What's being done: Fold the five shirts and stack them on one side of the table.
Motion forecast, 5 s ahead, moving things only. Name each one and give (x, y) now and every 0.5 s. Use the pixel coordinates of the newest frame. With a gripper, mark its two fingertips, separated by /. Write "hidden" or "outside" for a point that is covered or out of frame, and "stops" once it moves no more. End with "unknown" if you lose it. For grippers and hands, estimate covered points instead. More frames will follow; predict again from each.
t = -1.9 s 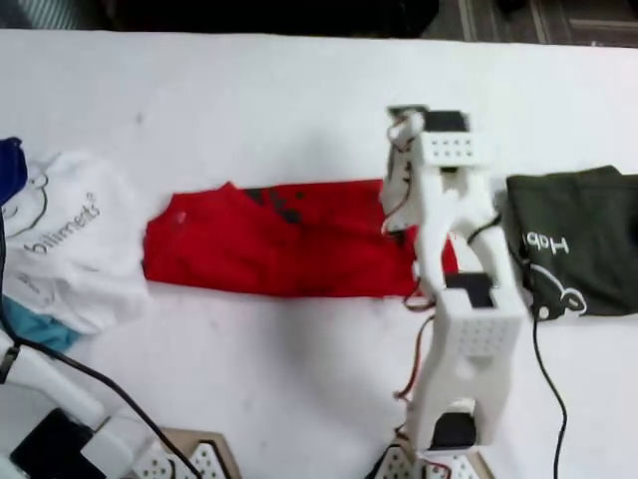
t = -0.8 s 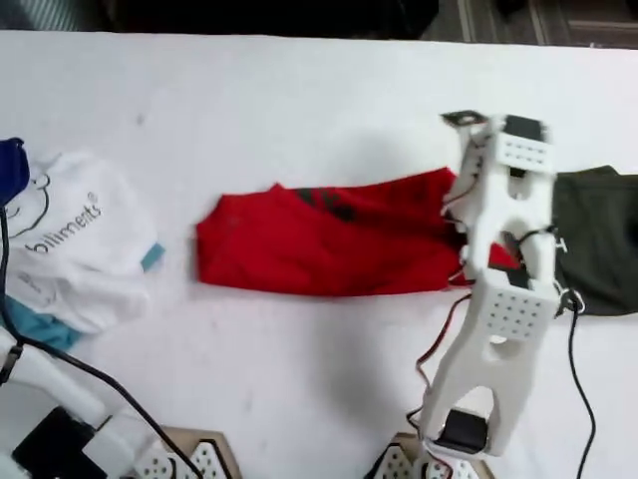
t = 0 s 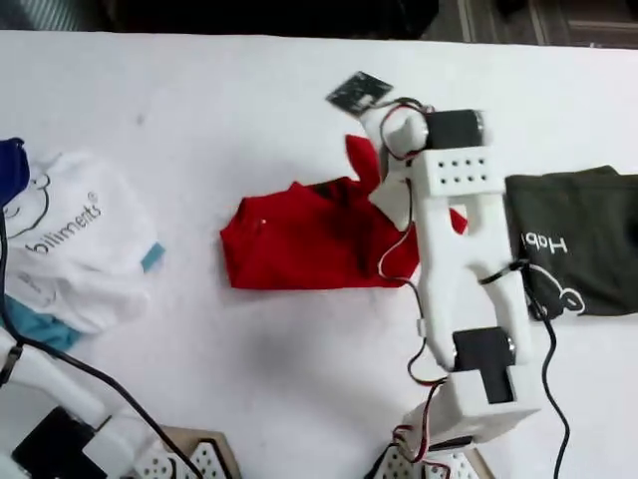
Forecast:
red shirt: (339, 228) (369, 218) (370, 222) (370, 225) (367, 225) (365, 225) (366, 224) (362, 221) (330, 230) (312, 237) (301, 245)
right gripper: (409, 192)/(418, 188) (474, 181)/(482, 179) (482, 193)/(491, 191) (485, 202)/(494, 200) (478, 205)/(487, 203) (472, 207)/(481, 205) (473, 201)/(482, 199) (463, 180)/(472, 178) (388, 189)/(397, 186) (312, 212)/(321, 207) (275, 206)/(283, 201)

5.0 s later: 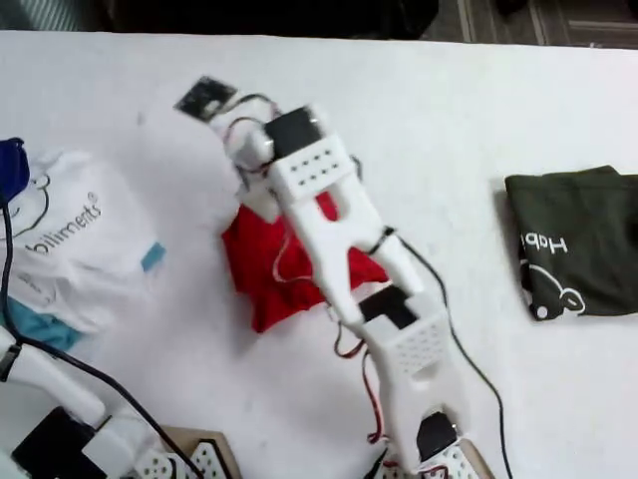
red shirt: (301, 245) (302, 246) (293, 252) (293, 251) (289, 250) (289, 250) (296, 241) (300, 237) stops
right gripper: (275, 206)/(283, 201) (307, 249)/(315, 244) (239, 243)/(247, 237) (275, 246)/(283, 241) (234, 295)/(241, 289) (251, 258)/(259, 252) (315, 224)/(325, 218) (326, 195)/(352, 183) (335, 222)/(382, 200) (350, 242)/(405, 216) (346, 252)/(400, 226)

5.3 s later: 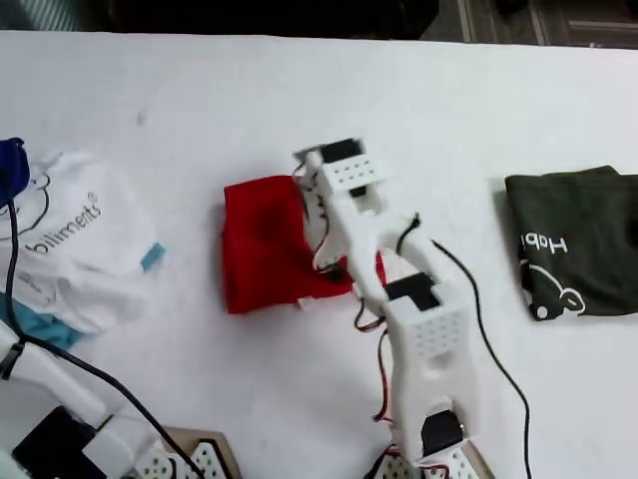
red shirt: (300, 239) (316, 239) (332, 239) (337, 234) (333, 225) (332, 224) (332, 224) (331, 224) (359, 221) (456, 209) (499, 214)
right gripper: (337, 273)/(387, 249) (367, 256)/(401, 228) (397, 238)/(415, 207) (405, 207)/(428, 179) (399, 168)/(441, 146) (380, 190)/(429, 180) (343, 220)/(394, 224) (338, 229)/(373, 232) (375, 223)/(387, 221) (468, 206)/(480, 203) (515, 212)/(527, 209)

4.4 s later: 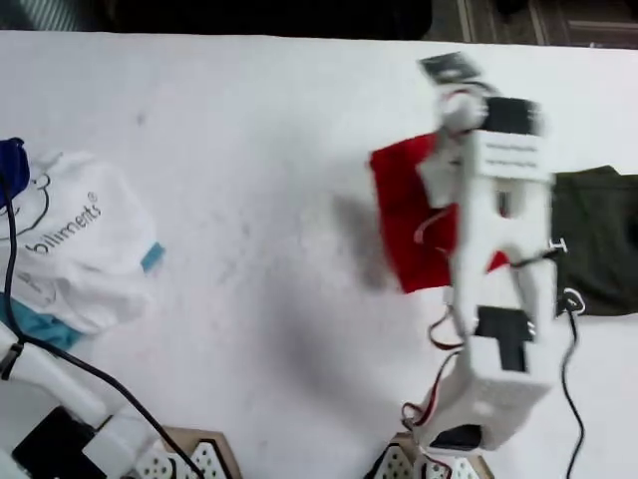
red shirt: (448, 208) (490, 213) (533, 218) (559, 223) (561, 226) (563, 228) (572, 234) (580, 239) stops
right gripper: (459, 205)/(471, 202) (505, 211)/(517, 208) (552, 217)/(564, 214) (581, 223)/(593, 220) (583, 228)/(595, 225) (585, 233)/(597, 231) (604, 234)/(616, 231) (615, 227)/(634, 225) (614, 216)/(636, 215) (606, 217)/(633, 217) (600, 205)/(631, 207)

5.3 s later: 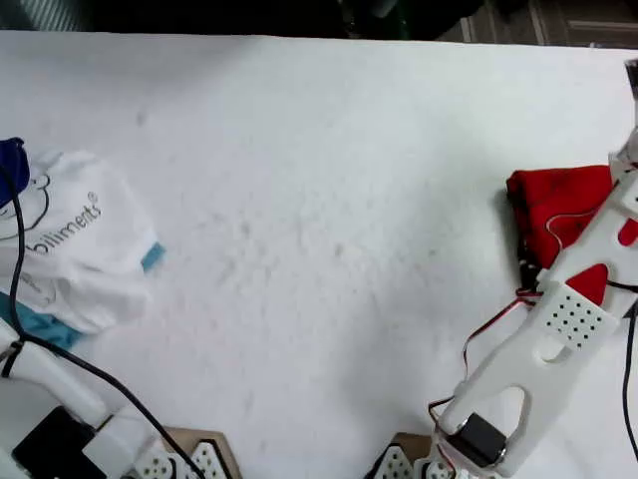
white printed shirt: (70, 241) (70, 241) (70, 241) (70, 241) (70, 232) (83, 205) (158, 167) (283, 169) (296, 230) (280, 241) (267, 249)
left gripper: outside outside (12, 239)/(3, 188) (55, 249)/(18, 217) (55, 228)/(37, 212) (62, 166)/(54, 160) (128, 79)/(118, 71) (260, 73)/(237, 56) (249, 187)/(181, 140) (166, 216)/(114, 164) (108, 267)/(78, 215)
right gripper: (618, 192)/(636, 194) outside outside (586, 237)/(610, 234) (569, 260)/(588, 257) (558, 274)/(574, 271) (554, 281)/(570, 278) (537, 308)/(553, 305) (519, 314)/(535, 310) (466, 301)/(482, 294) (419, 282)/(436, 273)

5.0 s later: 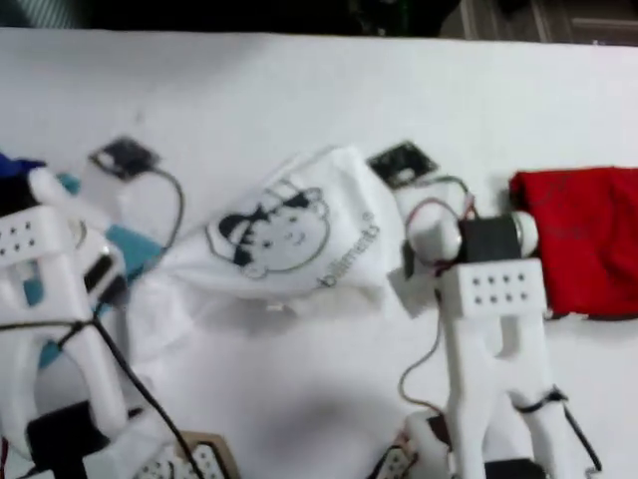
white printed shirt: (267, 249) (267, 249) (265, 249) (246, 224) (216, 213) (203, 214) (208, 215) (238, 217) (234, 230) (232, 235) (231, 237)
left gripper: (108, 267)/(78, 215) (128, 334)/(93, 287) (128, 304)/(116, 291) (60, 190)/(50, 181) (34, 154)/(23, 145) (26, 165)/(15, 156) (20, 170)/(9, 162) (29, 180)/(18, 172) (75, 213)/(64, 205) (69, 234)/(58, 226) (65, 246)/(54, 239)
right gripper: (419, 282)/(436, 273) (403, 279)/(421, 269) (403, 279)/(421, 269) (401, 279)/(419, 269) (359, 291)/(380, 278) (298, 291)/(331, 270) (289, 264)/(318, 246) (342, 205)/(351, 198) (336, 207)/(344, 198) (320, 197)/(346, 178) (287, 251)/(323, 225)

